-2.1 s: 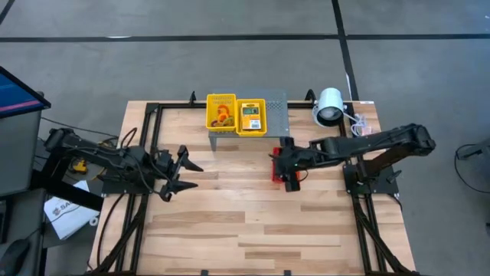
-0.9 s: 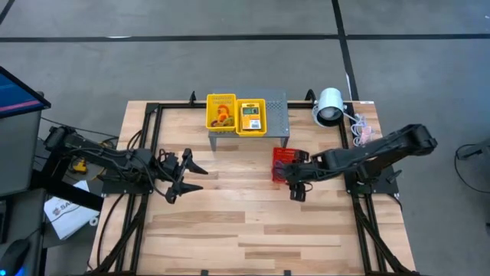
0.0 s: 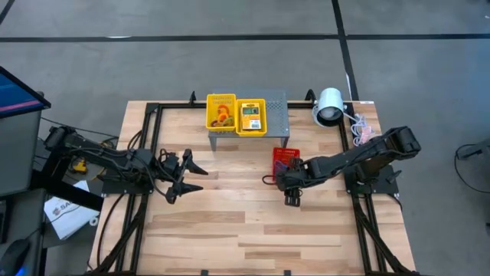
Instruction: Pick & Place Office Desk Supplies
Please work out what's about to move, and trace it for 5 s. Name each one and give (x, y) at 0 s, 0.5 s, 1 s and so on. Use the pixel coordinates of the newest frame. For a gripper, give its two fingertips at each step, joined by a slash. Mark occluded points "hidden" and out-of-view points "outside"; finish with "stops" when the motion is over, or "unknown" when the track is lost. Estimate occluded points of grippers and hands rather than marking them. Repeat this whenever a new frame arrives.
red basket with blue cable: (286, 166) (286, 166) (288, 166) (289, 169) (290, 168) (292, 159) (296, 142) (291, 123) (286, 118) (284, 115) (282, 116)
robot's right gripper: (285, 189)/(286, 179) (285, 185)/(286, 183) (286, 183)/(286, 183) (288, 183)/(288, 183) (289, 182)/(289, 182) (294, 176)/(294, 176) (297, 159)/(297, 159) (291, 140)/(291, 140) (287, 131)/(287, 131) (285, 127)/(285, 127) (283, 129)/(283, 129)

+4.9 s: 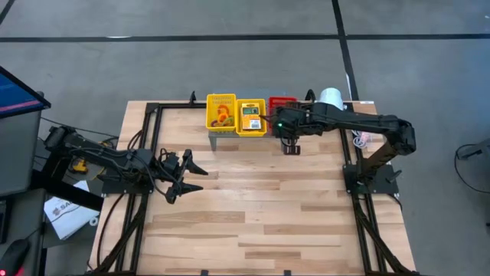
robot's left gripper: (208, 174)/(204, 188) (208, 174)/(204, 188) (208, 174)/(204, 188) (208, 174)/(204, 188) (208, 174)/(204, 187) (199, 167)/(194, 181) (193, 166)/(188, 179) (192, 170)/(190, 176) (191, 173)/(191, 174) stops
robot's right gripper: (284, 129)/(284, 129) (281, 131)/(281, 130) (279, 134)/(279, 129) (279, 136)/(279, 125) (279, 132)/(280, 119) (285, 132)/(286, 118) (300, 155)/(298, 138) (311, 154)/(311, 148) (319, 156)/(319, 155) (325, 165)/(325, 165) (321, 174)/(321, 174)

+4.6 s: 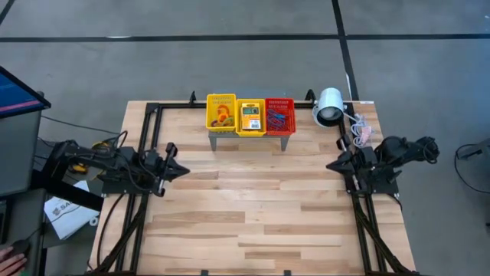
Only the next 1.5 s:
robot's right gripper: (326, 166)/(326, 166) (320, 176)/(320, 176) (317, 181)/(317, 181) (312, 180)/(312, 180)

